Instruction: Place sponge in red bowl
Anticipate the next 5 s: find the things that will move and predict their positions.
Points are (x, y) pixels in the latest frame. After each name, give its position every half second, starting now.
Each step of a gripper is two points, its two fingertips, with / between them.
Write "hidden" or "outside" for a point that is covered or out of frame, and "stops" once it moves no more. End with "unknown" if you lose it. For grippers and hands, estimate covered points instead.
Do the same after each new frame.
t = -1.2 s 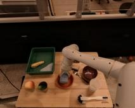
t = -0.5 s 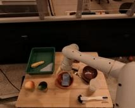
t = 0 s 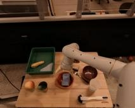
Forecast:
robot's right gripper: (71, 77)/(56, 76) (72, 75)/(57, 74) (73, 73)/(58, 71) stops

